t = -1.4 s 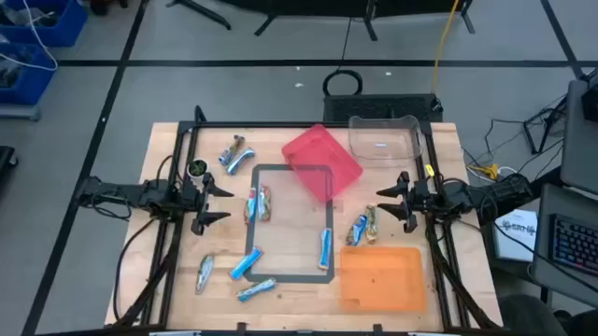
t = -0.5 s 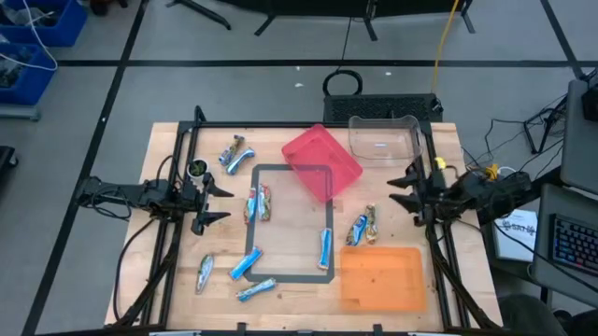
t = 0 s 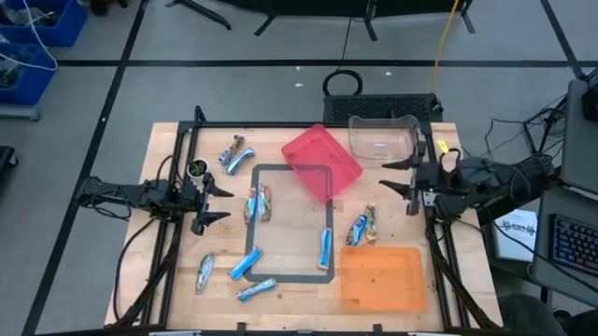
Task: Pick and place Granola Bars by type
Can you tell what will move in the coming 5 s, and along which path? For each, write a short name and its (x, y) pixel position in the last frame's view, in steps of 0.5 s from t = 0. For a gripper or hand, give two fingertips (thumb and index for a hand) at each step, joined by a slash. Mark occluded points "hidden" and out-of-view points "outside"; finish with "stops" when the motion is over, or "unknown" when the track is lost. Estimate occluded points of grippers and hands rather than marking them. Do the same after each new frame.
robot's right gripper: (377, 180)/(379, 166) (360, 183)/(361, 169) (349, 199)/(349, 186) (369, 224)/(361, 214) (379, 229)/(369, 225) (385, 228)/(374, 224) (381, 232)/(371, 228) (381, 234)/(367, 229) (379, 232)/(365, 228) (380, 234)/(367, 230) (376, 235)/(364, 232)

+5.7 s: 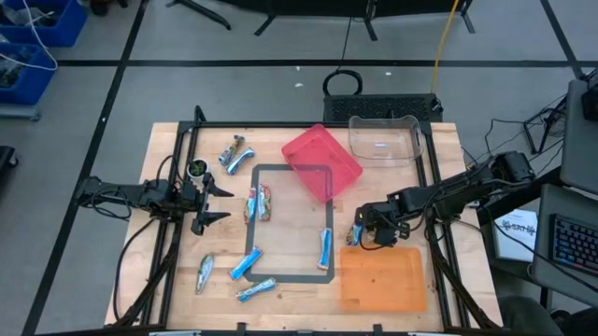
green and tan granola bar: (371, 225) (370, 225) (364, 216) (364, 194) (370, 160) hidden hidden hidden (413, 88) (407, 101) (404, 114)
robot's right gripper: (376, 235)/(370, 233) (374, 231)/(373, 231) (366, 218)/(366, 218) (363, 194)/(363, 193) (364, 159)/(364, 159) (374, 112)/(374, 112) (391, 55)/(391, 54) (396, 57)/(396, 57) (406, 70)/(406, 70) (402, 83)/(402, 83) (402, 103)/(402, 103)

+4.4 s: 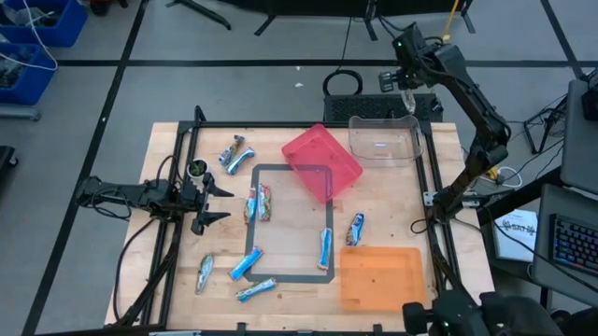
green and tan granola bar: (407, 98) (405, 111) (402, 125) (400, 137) (400, 146) stops
robot's right gripper: (402, 83)/(402, 83) (402, 98)/(402, 98) (400, 116)/(400, 116) (396, 126)/(396, 126) (396, 139)/(396, 139) (395, 140)/(397, 140) (391, 138)/(398, 137) (390, 133)/(398, 133) (385, 111)/(395, 109) (379, 84)/(388, 77) (364, 87)/(370, 76)

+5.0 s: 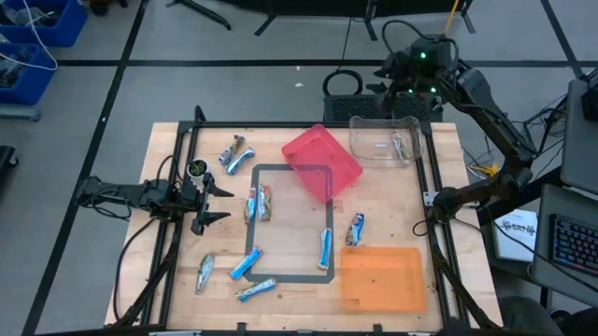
robot's right gripper: (364, 87)/(370, 76) (344, 115)/(345, 102) (331, 141)/(329, 128) (323, 133)/(329, 120) (311, 148)/(320, 137) (303, 170)/(313, 162) (308, 181)/(319, 175) (315, 188)/(328, 184) (313, 199)/(331, 194) (316, 208)/(334, 205) (318, 223)/(336, 222)

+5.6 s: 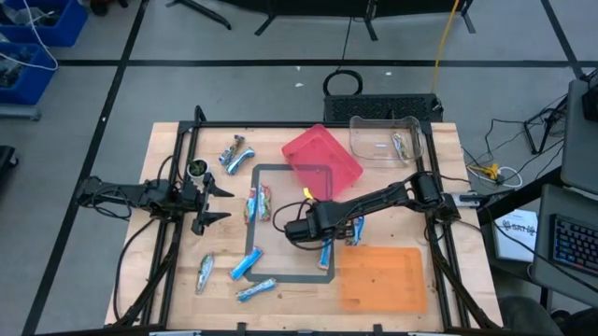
blue granola bar: (325, 248) (325, 248) (325, 248) (325, 248) (324, 247) (322, 244) (333, 223) (367, 188) (379, 160) (388, 139) (390, 130)
robot's right gripper: (317, 234)/(335, 233) (316, 247)/(334, 244) (318, 251)/(335, 249) (322, 252)/(333, 250) (325, 251)/(326, 251) (321, 247)/(321, 247) (335, 225)/(336, 225) (369, 187)/(370, 187) (376, 157)/(376, 157) (388, 136)/(389, 136) (387, 128)/(388, 128)

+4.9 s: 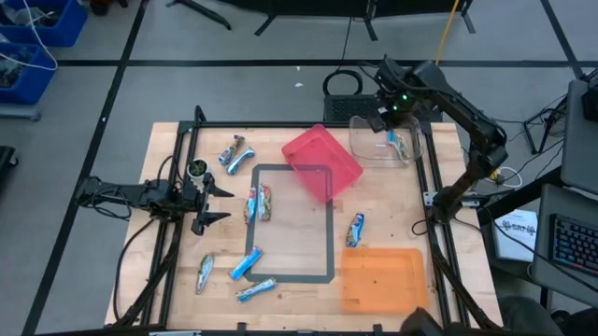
blue granola bar: (391, 131) (389, 129) (389, 132) (387, 139) (385, 147) (386, 151) stops
human hand: outside (396, 329)/(417, 314) (390, 331)/(408, 312) (382, 334)/(400, 314) (379, 334)/(396, 318) (379, 334)/(396, 319) (396, 334)/(408, 327) outside outside outside outside
robot's right gripper: (388, 130)/(389, 130) (384, 128)/(385, 128) (390, 132)/(390, 132) (387, 140)/(387, 140) (385, 148)/(385, 148) (386, 154)/(387, 153) (384, 149)/(390, 146) (383, 141)/(390, 137) (364, 138)/(370, 133) (342, 150)/(346, 142) (307, 164)/(309, 154)

